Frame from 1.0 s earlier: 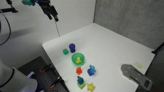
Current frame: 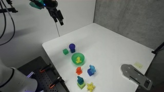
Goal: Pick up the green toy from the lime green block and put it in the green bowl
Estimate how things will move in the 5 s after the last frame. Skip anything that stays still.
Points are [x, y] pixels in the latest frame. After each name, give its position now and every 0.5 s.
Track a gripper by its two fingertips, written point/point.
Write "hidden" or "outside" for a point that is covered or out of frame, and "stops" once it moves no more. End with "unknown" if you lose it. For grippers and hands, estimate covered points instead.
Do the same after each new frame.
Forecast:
dark teal-green toy: [80, 80] [80, 80] [80, 80] [80, 80] [80, 80] [80, 80] [80, 80] [80, 81] [80, 81] [79, 79] [78, 69]
lime green block: [81, 85] [81, 85] [81, 85] [81, 85] [81, 85] [81, 85] [81, 85] [81, 84] [81, 84] [83, 83] [84, 82]
gripper: [62, 25]/[57, 23] [70, 35]/[66, 30] [77, 49]/[73, 42] [79, 62]/[76, 54] [82, 74]/[79, 65] [82, 78]/[79, 68] [82, 80]/[79, 70] [82, 84]/[79, 75] [81, 83]/[78, 75] [79, 80]/[78, 76] [78, 70]/[77, 67]

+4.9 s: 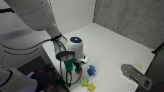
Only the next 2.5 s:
dark teal-green toy: [78, 70] [78, 59] [79, 56] [79, 60] stops
gripper: [78, 72]/[77, 68] [78, 61]/[77, 58] [80, 56]/[78, 53] [81, 52]/[77, 47] [81, 48]/[76, 41] [82, 42]/[75, 36]

